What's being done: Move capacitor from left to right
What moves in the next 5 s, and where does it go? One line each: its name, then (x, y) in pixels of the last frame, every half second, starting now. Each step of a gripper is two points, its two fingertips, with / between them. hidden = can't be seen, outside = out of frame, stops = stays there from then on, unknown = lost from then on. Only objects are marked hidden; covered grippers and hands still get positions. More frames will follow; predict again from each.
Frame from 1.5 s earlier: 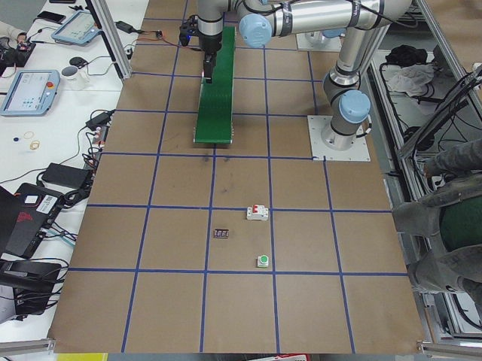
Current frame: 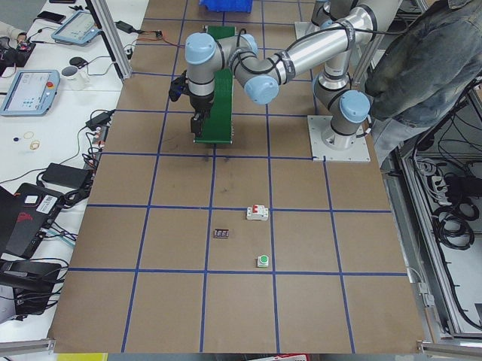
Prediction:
robot's left gripper: (199, 135)/(207, 118) (199, 165)/(209, 147) (206, 194)/(217, 176) (207, 212)/(216, 192) (208, 229)/(214, 209) (212, 236)/(216, 215) (221, 241)/(224, 219) (226, 243)/(228, 223) (227, 246)/(229, 227) (227, 245)/(229, 229) (226, 243)/(227, 232)

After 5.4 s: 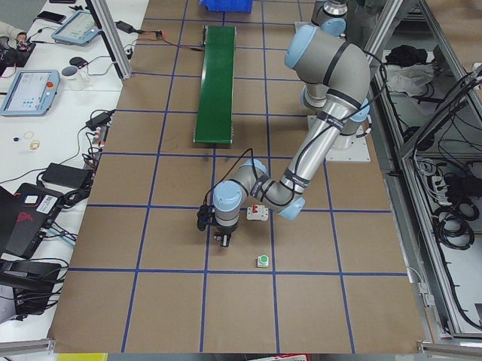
dark brown cylindrical capacitor: (221, 237) (219, 223) (215, 200) (207, 156) (202, 123) (204, 116) (205, 108) (207, 105) (209, 107) stops
robot's left gripper: (226, 242)/(227, 234) (228, 242)/(229, 234) (221, 208)/(222, 200) (212, 161)/(213, 154) (207, 121)/(210, 116) (210, 108)/(212, 103) (211, 107)/(212, 101) (210, 110)/(209, 105) (209, 114)/(208, 108) (214, 113)/(213, 108) (218, 113)/(218, 108)

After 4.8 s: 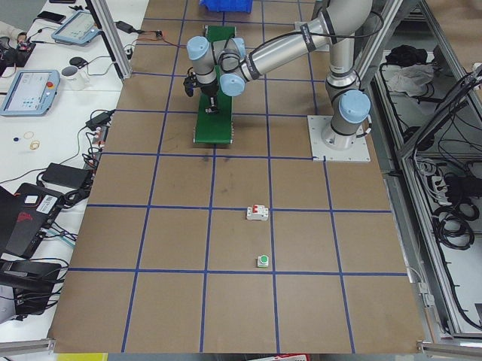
dark brown cylindrical capacitor: (212, 110) (213, 103) (213, 96) (214, 90) (215, 84) (215, 78) (216, 73) (216, 67) (216, 62) (217, 57) hidden
robot's left gripper: (217, 113)/(217, 108) (218, 114)/(217, 108) (211, 107)/(210, 92) (196, 83)/(196, 66) (194, 86)/(195, 70) (194, 83)/(195, 68) (196, 81)/(197, 65) stops
robot's right gripper: outside outside outside outside (224, 1)/outside (224, 9)/outside (224, 20)/(223, 12) (220, 28)/(220, 21) (218, 31)/(219, 24) (216, 34)/(217, 27) (216, 38)/(217, 32)

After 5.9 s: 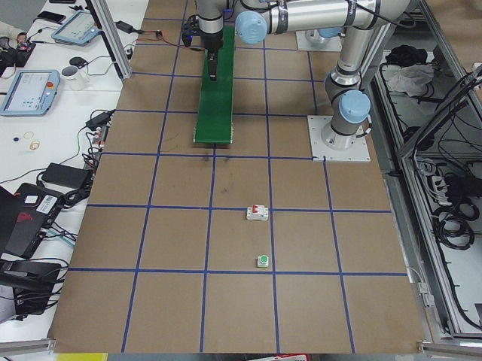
robot's right gripper: (217, 41)/(218, 35) (220, 42)/(221, 37) (221, 40)/(221, 37) (216, 20)/(216, 17) outside outside outside outside outside outside outside

